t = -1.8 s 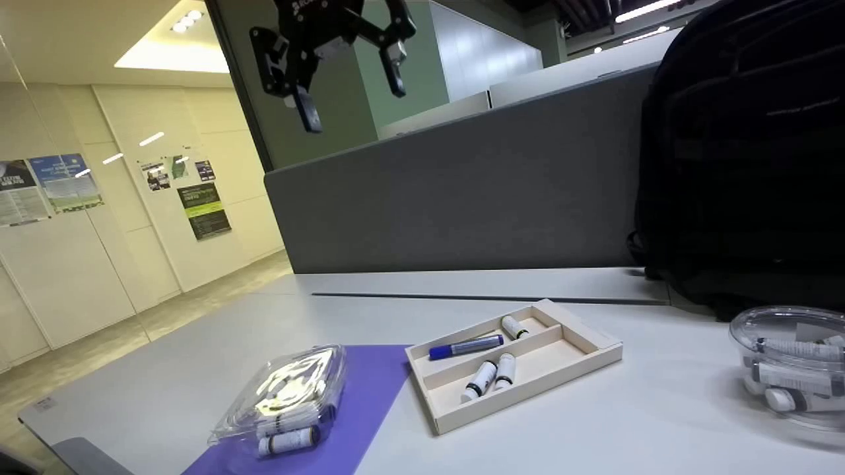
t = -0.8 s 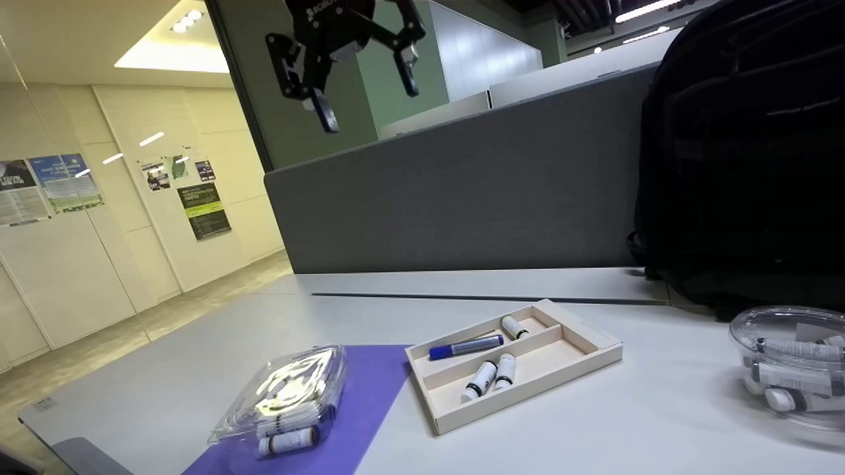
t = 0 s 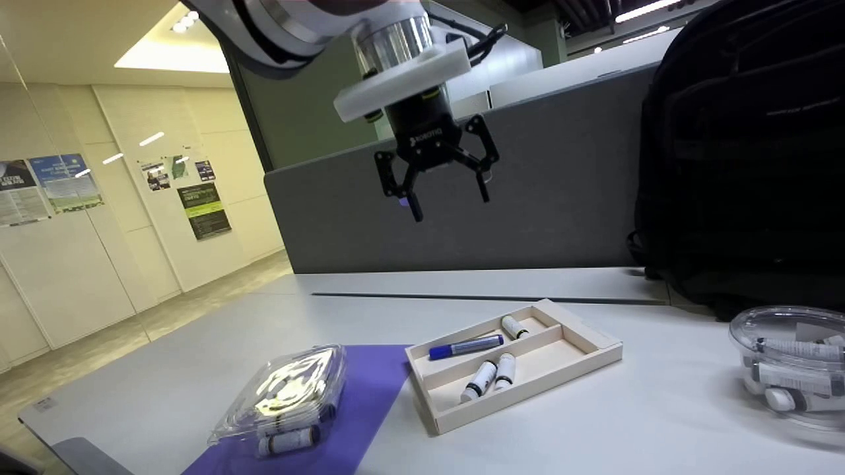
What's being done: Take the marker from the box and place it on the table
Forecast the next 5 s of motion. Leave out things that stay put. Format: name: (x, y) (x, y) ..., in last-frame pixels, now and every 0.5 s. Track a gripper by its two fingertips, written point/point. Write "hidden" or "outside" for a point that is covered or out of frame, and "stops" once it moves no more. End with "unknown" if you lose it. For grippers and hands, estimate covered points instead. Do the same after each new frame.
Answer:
gripper: (486, 200)/(425, 219) (498, 242)/(441, 256) (496, 253)/(439, 265) (504, 269)/(450, 291) (493, 296)/(453, 318) (492, 298)/(458, 319) (492, 298)/(458, 319) (487, 299)/(460, 326) (479, 312)/(452, 342) (479, 328)/(445, 357) (479, 331)/(445, 361)

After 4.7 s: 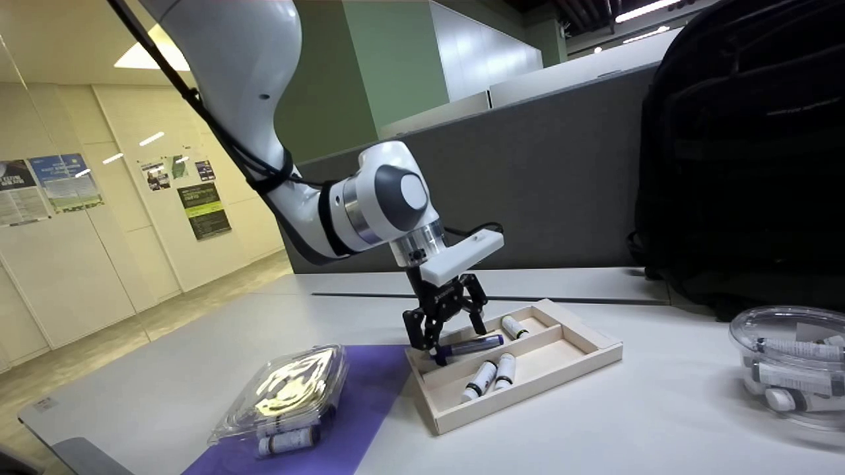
blue marker: (466, 347) (466, 347) (466, 347) (467, 347) (469, 346) (470, 337) (458, 318) (424, 304) (389, 321) (387, 340) (384, 343)
small white bottle: (479, 381) (479, 381) (479, 381) (479, 381) (482, 380) (468, 375) (443, 374) stops
small white bottle: (504, 373) (504, 373) (504, 373) (504, 373) (506, 372) (495, 370) (474, 375) stops
small white bottle: (515, 329) (515, 329) (515, 329) (515, 329) (517, 328) (523, 329) (531, 336) stops
gripper: (480, 334)/(445, 363) (479, 329)/(445, 359) (481, 337)/(447, 367) (483, 327)/(451, 357) (485, 337)/(462, 359) (477, 343)/(469, 351) (463, 313)/(456, 320) (425, 304)/(419, 311) (391, 322)/(384, 329) (392, 343)/(384, 350) (386, 337)/(380, 343)

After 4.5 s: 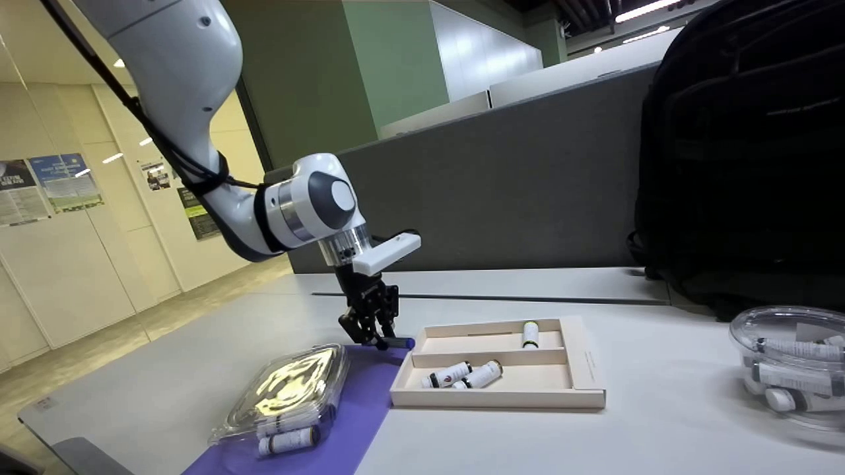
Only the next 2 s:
gripper: (392, 343)/(384, 350) (386, 337)/(379, 343) (383, 342)/(375, 350) (389, 331)/(367, 351) (392, 291)/(365, 314)

